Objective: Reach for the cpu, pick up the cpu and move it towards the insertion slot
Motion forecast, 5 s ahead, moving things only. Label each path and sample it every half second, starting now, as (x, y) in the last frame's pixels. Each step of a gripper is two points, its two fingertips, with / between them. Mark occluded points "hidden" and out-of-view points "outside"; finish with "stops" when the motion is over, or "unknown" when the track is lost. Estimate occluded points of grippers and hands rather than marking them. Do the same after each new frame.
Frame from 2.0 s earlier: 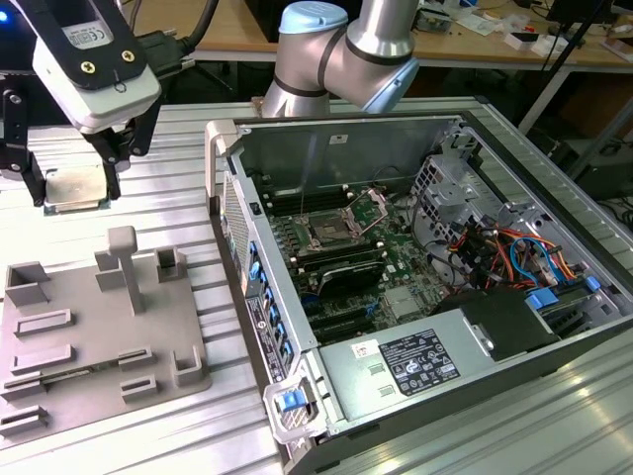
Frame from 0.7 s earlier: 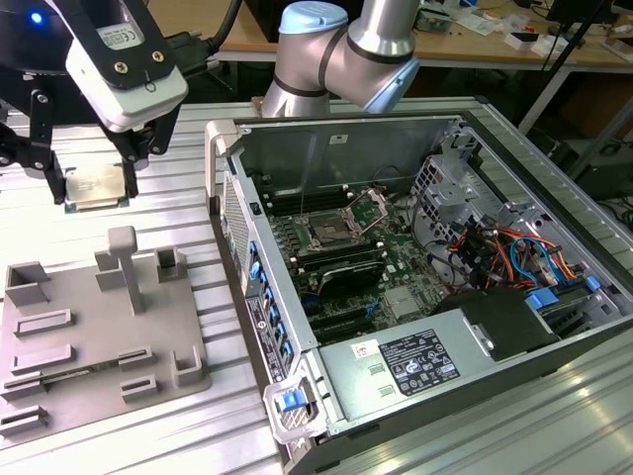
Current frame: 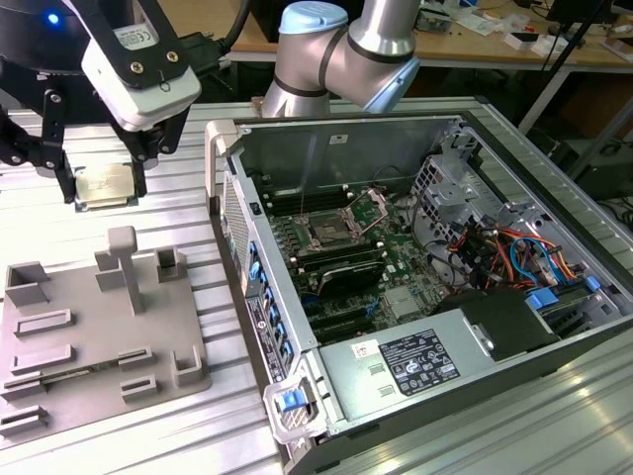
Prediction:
silver square CPU: (105, 186) (112, 185) (119, 185) (127, 184) (135, 183) (143, 183) (151, 182) (158, 181) (165, 180) (172, 180) (178, 179)
gripper: (139, 204)/(82, 211) (144, 203)/(87, 211) (150, 202)/(94, 210) (157, 201)/(101, 209) (165, 200)/(110, 208) (172, 199)/(117, 207) (179, 198)/(125, 206) (187, 197)/(134, 204) (194, 196)/(142, 203) (199, 196)/(147, 203) (204, 195)/(152, 202)

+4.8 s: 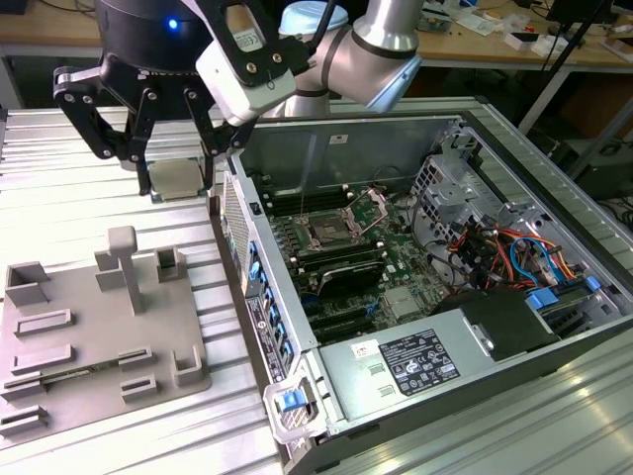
silver square CPU: (176, 179) (180, 179) (183, 178) (186, 178) (189, 178) (193, 178) (197, 177) (202, 177) (207, 176) (211, 175) (225, 174)
gripper: (202, 195)/(150, 202) (206, 195)/(155, 202) (209, 194)/(158, 201) (212, 194)/(161, 201) (214, 194)/(164, 200) (218, 193)/(168, 200) (221, 193)/(171, 199) (225, 192)/(175, 199) (229, 192)/(180, 198) (233, 191)/(185, 198) (248, 189)/(201, 196)

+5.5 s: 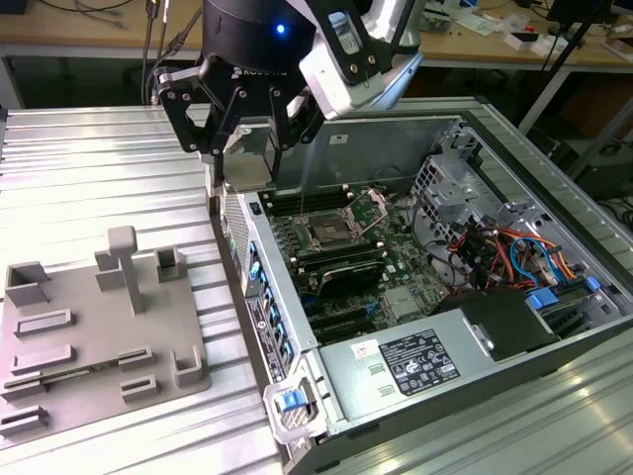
silver square CPU: (246, 172) (253, 171) (260, 170) (267, 169) (273, 169) (279, 169) (285, 168) (290, 168) (295, 167) (301, 166) (306, 166)
gripper: (263, 187)/(217, 193) (268, 187)/(222, 193) (273, 186)/(228, 192) (280, 185)/(236, 191) (288, 184)/(245, 190) (294, 183)/(251, 189) (298, 183)/(256, 188) (304, 182)/(262, 187) (308, 181)/(267, 187) (312, 181)/(271, 186) (319, 180)/(278, 185)

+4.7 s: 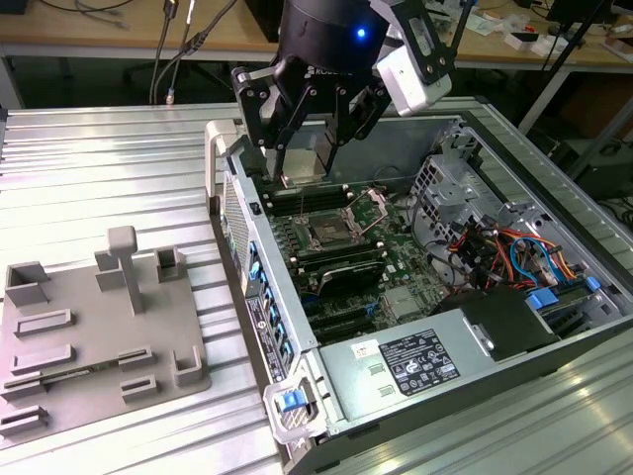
silver square CPU: (303, 166) (309, 165) (315, 165) (317, 162) (316, 159) (319, 157) (324, 154) (330, 152) (335, 150) (338, 148) (341, 146)
gripper: (315, 180)/(274, 186) (320, 180)/(280, 185) (326, 179)/(286, 184) (331, 177)/(291, 182) (329, 174)/(290, 179) (330, 171)/(291, 176) (336, 167)/(298, 172) (340, 166)/(303, 170) (345, 164)/(308, 168) (349, 162)/(312, 167) (353, 160)/(316, 164)

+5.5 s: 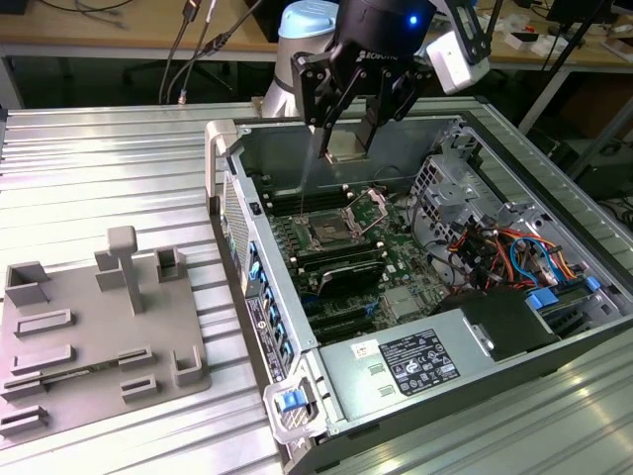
silver square CPU: (344, 144) (346, 142) (348, 139) (350, 137) (353, 135) (355, 132) (357, 128) (358, 127) (359, 125) stops
gripper: (354, 159)/(318, 163) (355, 156)/(319, 160) (357, 153)/(321, 157) (359, 150)/(324, 154) (362, 147)/(327, 151) (363, 145)/(329, 148) (366, 141)/(332, 144) (367, 139)/(334, 142) (368, 136)/(334, 139) stops

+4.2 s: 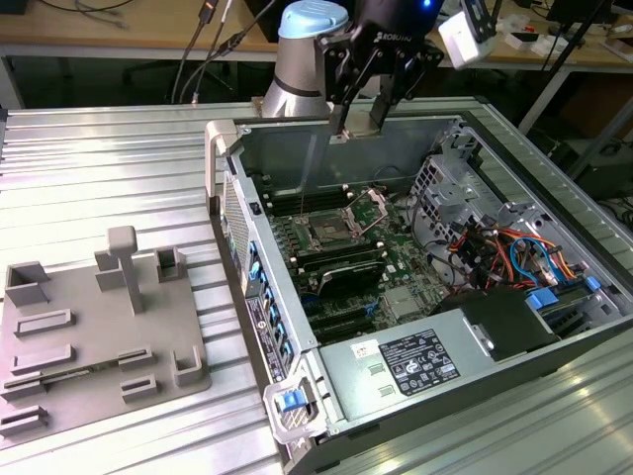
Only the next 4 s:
silver square CPU: (359, 124) (360, 121) (361, 117) (364, 111) (363, 107) (363, 104) (362, 100) stops
gripper: (368, 136)/(335, 139) (368, 134)/(336, 137) (369, 131)/(336, 134) (372, 126)/(340, 128) (372, 120)/(340, 122) (371, 117)/(340, 119) (370, 113)/(339, 115) (368, 109)/(338, 111) (369, 109)/(339, 110)

